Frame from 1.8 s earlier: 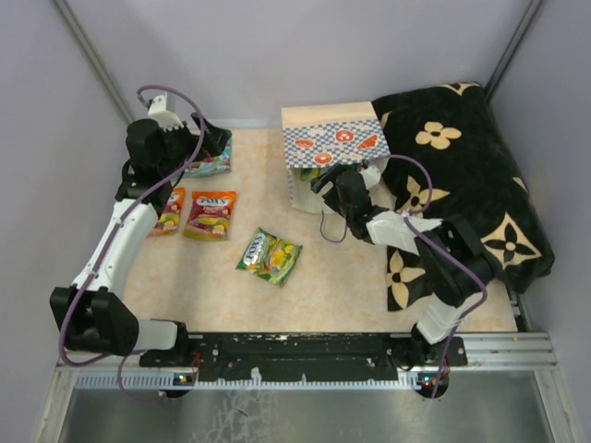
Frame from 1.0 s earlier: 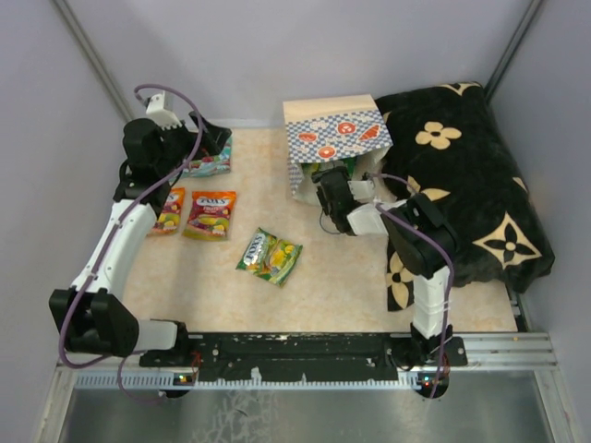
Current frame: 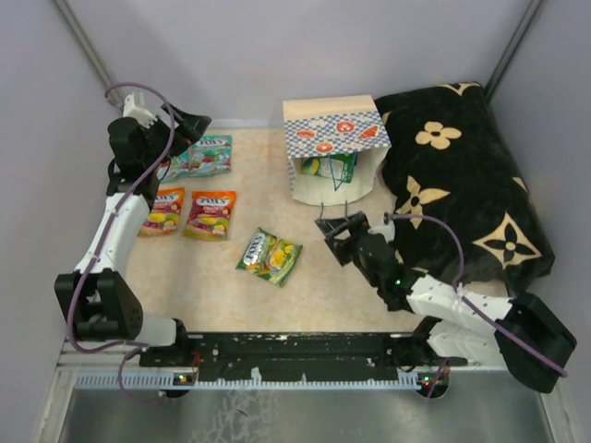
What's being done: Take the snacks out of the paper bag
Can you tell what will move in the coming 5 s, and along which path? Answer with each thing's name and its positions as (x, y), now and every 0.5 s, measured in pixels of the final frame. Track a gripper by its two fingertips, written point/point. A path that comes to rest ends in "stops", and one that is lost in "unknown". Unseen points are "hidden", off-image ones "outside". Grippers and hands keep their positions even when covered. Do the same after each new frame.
green candy packet: (329, 165) (329, 165) (329, 165) (329, 164) (328, 163) (328, 162) (328, 162) (332, 163) (337, 175) (354, 199) (338, 237)
robot's left gripper: (190, 132)/(209, 119) (197, 129)/(218, 121) (301, 172)/(325, 194) (309, 152)/(330, 177) (318, 117)/(344, 138) (310, 104)/(338, 122) (307, 91)/(337, 109) (289, 122)/(318, 139) (250, 132)/(282, 143) (250, 142)/(281, 153) (232, 151)/(263, 157)
robot's right gripper: (319, 219)/(327, 236) (340, 202)/(341, 216) (337, 183)/(337, 199) (337, 179)/(338, 195) (334, 189)/(336, 209) (314, 163)/(314, 184) (320, 170)/(321, 190) (324, 162)/(324, 170) (336, 181)/(336, 181) (353, 200)/(353, 200) (343, 240)/(344, 240)

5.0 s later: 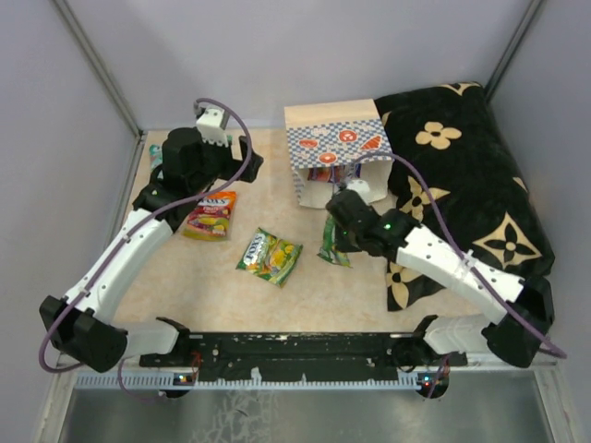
green candy packet: (336, 241) (317, 240) (310, 253) (310, 274) (310, 288) stops
robot's left gripper: (231, 153)/(262, 159) (232, 178)/(261, 183) (236, 179)/(265, 183) (283, 171)/(310, 185) (326, 161)/(341, 190) (307, 157)/(320, 189) (301, 149)/(311, 181) (332, 158)/(335, 190) (352, 137)/(355, 153) (344, 134)/(344, 134) (342, 124)/(342, 124)
robot's right gripper: (340, 241)/(341, 241) (349, 244)/(349, 244) (298, 280)/(319, 257) (325, 224)/(351, 224) (356, 210)/(375, 223) (353, 209)/(368, 222) (351, 208)/(367, 222) (355, 206)/(370, 220) (357, 206)/(371, 220) (349, 205)/(364, 218) (336, 191)/(342, 212)

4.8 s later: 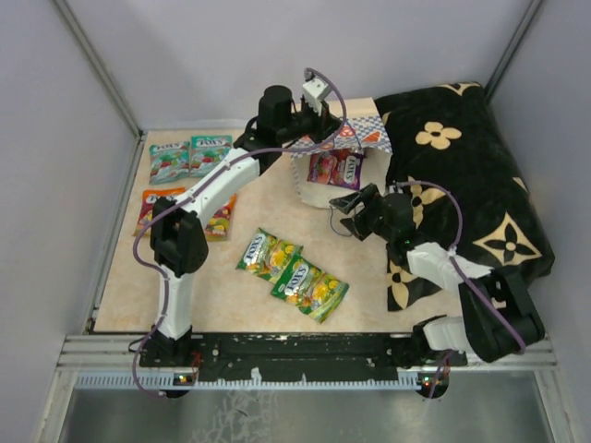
purple candy packet: (335, 168) (333, 166) (332, 164) (329, 169) (336, 216) (347, 245) stops
purple candy packet: hidden hidden hidden hidden (339, 153) (339, 153) (339, 153) (339, 153) (340, 157) (328, 184) (318, 231)
robot's left gripper: (343, 124)/(343, 124) (341, 134)/(341, 134) (342, 135)/(342, 135) (340, 136)/(340, 136) (337, 137)/(337, 137) (339, 136)/(339, 136) (340, 138)/(340, 138) (342, 140)/(342, 140) (345, 143)/(345, 143) (341, 142)/(341, 142) (329, 136)/(329, 136)
robot's right gripper: (332, 201)/(341, 218) (335, 178)/(338, 198) (333, 170)/(336, 188) (331, 182)/(331, 182) (341, 198)/(341, 198) (338, 217)/(358, 227) (324, 191)/(333, 204) (331, 160)/(333, 176) (333, 158)/(333, 158) (332, 187)/(332, 187) (326, 222)/(326, 222)

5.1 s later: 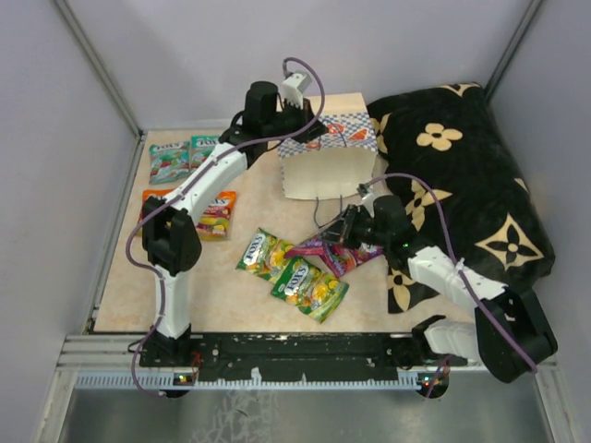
checkered paper bag: (328, 147) (328, 145) (321, 143) (323, 148) (332, 145) (341, 134) (329, 101) (348, 103) (344, 119) (338, 127) (339, 128)
robot's left gripper: (328, 130)/(328, 130) (324, 102)/(324, 102) (311, 71)/(311, 71) (315, 72)/(315, 72) (274, 92)/(288, 90) (216, 81)/(238, 89) (277, 149)/(296, 149) (281, 138)/(299, 135) (282, 145)/(299, 141) stops
robot's right gripper: (318, 236)/(318, 236) (324, 231)/(351, 234) (338, 198)/(364, 201) (338, 189)/(338, 189) (331, 161)/(331, 161) (330, 137)/(330, 137) (297, 130)/(325, 127) (343, 118)/(368, 119) (323, 137)/(355, 134) (350, 137)/(385, 137) (353, 90)/(390, 96)

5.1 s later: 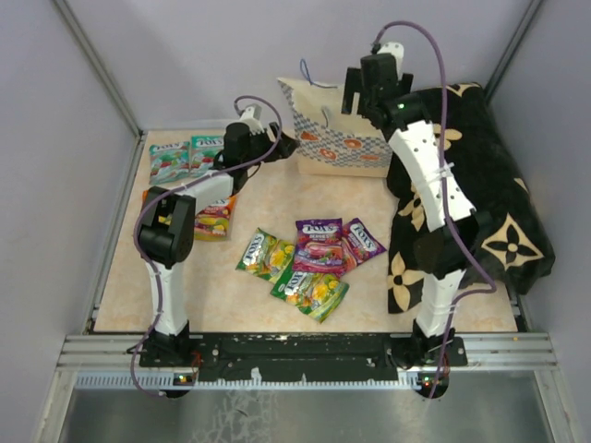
checkered paper bag: (339, 128) (337, 127) (333, 121) (329, 117) (328, 115) (327, 114) (327, 114) (326, 115) (334, 120) (353, 123) (367, 124)
robot's left gripper: (282, 146)/(299, 143) (282, 149)/(299, 145) (266, 129)/(282, 121) (268, 163)/(283, 154) (276, 140)/(290, 130) (269, 135)/(283, 125) (265, 136)/(279, 126) (266, 133)/(281, 123) (277, 130)/(291, 120) (306, 138)/(317, 128) (328, 147)/(341, 137)
robot's right gripper: (351, 104)/(387, 107) (384, 79)/(419, 88) (386, 86)/(410, 94) (372, 100)/(386, 108) (366, 102)/(376, 106) (378, 112)/(385, 115) (388, 57)/(407, 62) (367, 85)/(382, 90) (361, 104)/(373, 111) (373, 101)/(391, 109) (393, 86)/(418, 92)

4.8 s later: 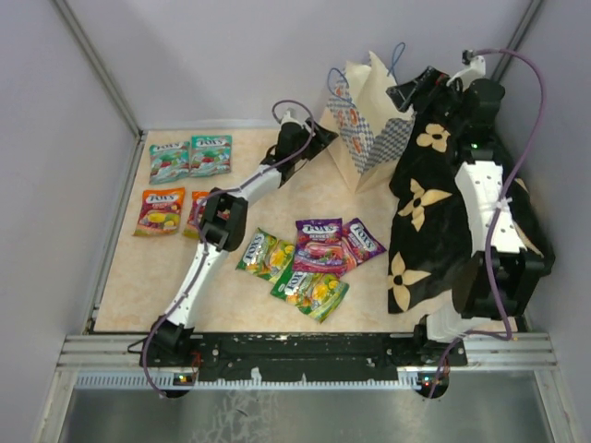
purple candy packet: (319, 246) (319, 246) (319, 246) (319, 246) (317, 246) (310, 225) (295, 188) (282, 186) (275, 183) (274, 180) (272, 179)
robot's left gripper: (325, 146)/(337, 136) (287, 152)/(309, 145) (246, 191)/(271, 190) (247, 216)/(270, 215) (259, 227)/(278, 227) (239, 206)/(258, 205) (220, 200)/(238, 195) (215, 206)/(236, 201) (213, 210)/(236, 206) stops
robot's right gripper: (387, 90)/(411, 97) (345, 127)/(374, 129) (336, 220)/(359, 222) (334, 229)/(348, 231) (331, 233)/(338, 234) (322, 218)/(322, 218) (290, 166)/(290, 166) (280, 171)/(302, 174) (253, 190)/(279, 183) (246, 176)/(272, 174) (267, 181)/(291, 171)

